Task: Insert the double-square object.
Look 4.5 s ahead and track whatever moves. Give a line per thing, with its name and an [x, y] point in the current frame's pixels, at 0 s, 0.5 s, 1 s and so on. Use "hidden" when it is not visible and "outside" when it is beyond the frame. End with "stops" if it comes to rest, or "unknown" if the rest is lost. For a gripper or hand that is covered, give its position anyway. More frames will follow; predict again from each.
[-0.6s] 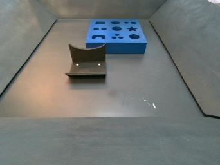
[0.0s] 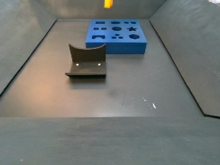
yellow double-square peg: [108, 1] [107, 3] [105, 4] [101, 6] [98, 7] [95, 7] [95, 7] [97, 9] [99, 12] [101, 15]

